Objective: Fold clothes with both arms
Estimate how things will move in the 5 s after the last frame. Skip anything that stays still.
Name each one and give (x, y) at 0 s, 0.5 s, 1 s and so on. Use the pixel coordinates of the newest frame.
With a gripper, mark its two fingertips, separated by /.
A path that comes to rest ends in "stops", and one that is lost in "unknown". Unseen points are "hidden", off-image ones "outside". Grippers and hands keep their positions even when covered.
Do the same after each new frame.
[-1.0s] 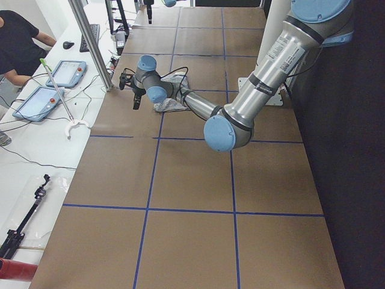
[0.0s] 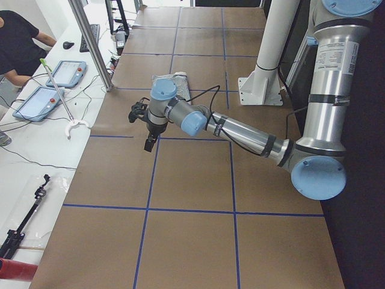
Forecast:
robot's left gripper: (149, 151)/(157, 135) (155, 170)/(164, 153) (158, 189)/(165, 170) (160, 216)/(171, 196) (163, 220)/(173, 199) (165, 221)/(174, 200) stops
robot's right gripper: (182, 2)/outside (190, 4)/(189, 0) (190, 6)/(189, 2) (190, 7)/(189, 3) (191, 7)/(191, 3) (190, 6)/(190, 1) stops

